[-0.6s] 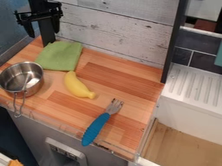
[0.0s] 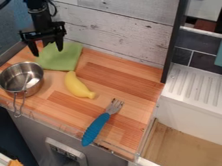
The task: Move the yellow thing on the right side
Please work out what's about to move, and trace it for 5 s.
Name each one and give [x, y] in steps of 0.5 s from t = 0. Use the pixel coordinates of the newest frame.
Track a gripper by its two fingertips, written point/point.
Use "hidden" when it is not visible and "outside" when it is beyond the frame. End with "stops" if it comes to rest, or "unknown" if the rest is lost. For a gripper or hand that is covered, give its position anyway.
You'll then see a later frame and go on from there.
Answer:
yellow toy banana: [77, 87] [77, 87] [77, 87] [78, 87] [78, 87] [77, 83] [93, 82] [114, 82] [135, 82] [139, 83] [139, 84]
black robot gripper: [37, 56]/[60, 51] [44, 65]/[68, 60] [51, 73]/[76, 68] [60, 82]/[84, 79] [66, 89]/[84, 86] [66, 85]/[83, 82] [82, 84]/[100, 81] [103, 83]/[120, 81] [123, 83]/[140, 80] [127, 85]/[144, 82] [124, 85]/[148, 82]

